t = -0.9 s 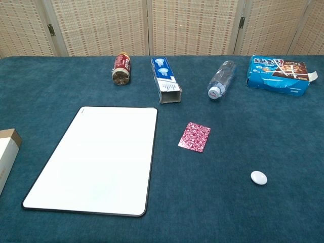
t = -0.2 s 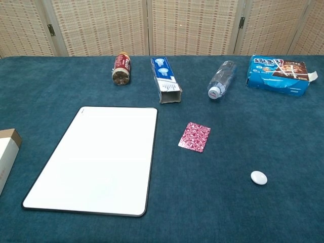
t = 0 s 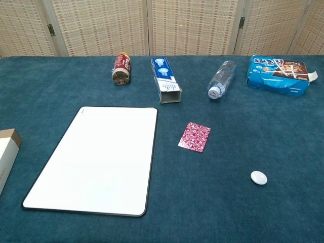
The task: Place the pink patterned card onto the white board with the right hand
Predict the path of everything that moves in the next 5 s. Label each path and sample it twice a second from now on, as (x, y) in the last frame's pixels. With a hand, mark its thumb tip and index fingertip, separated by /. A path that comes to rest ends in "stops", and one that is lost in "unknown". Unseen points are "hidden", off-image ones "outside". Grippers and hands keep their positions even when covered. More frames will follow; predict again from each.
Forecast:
pink patterned card: (194, 137) (194, 137) (194, 137) (194, 137) (194, 137) (194, 137) (194, 137) (196, 135) (172, 139) (140, 149) (130, 154)
right robot hand: outside (303, 123)/(265, 84) (226, 131)/(191, 107) (214, 136)/(182, 118) (210, 140)/(180, 125) (208, 140)/(183, 127) (207, 139)/(184, 128) (209, 137)/(186, 126) (186, 142)/(160, 129) (155, 150)/(128, 139) (158, 141)/(119, 119)

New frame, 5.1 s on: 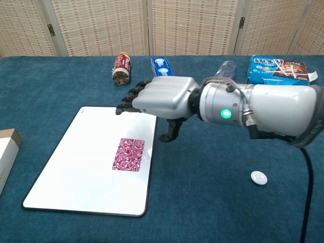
round white magnet: (259, 178) (259, 178) (259, 178) (259, 178) (259, 178) (259, 178) (256, 175) (195, 150) (145, 149) (130, 152) (130, 152)
right robot hand: (160, 138)/(118, 113) (239, 123)/(211, 106) (278, 158)/(252, 141) (278, 179)/(253, 163) (272, 185)/(247, 171) (266, 184)/(251, 174) (264, 181)/(248, 171) (203, 155)/(188, 146) (152, 153)/(138, 146) (139, 152)/(118, 143) (163, 132)/(126, 107)

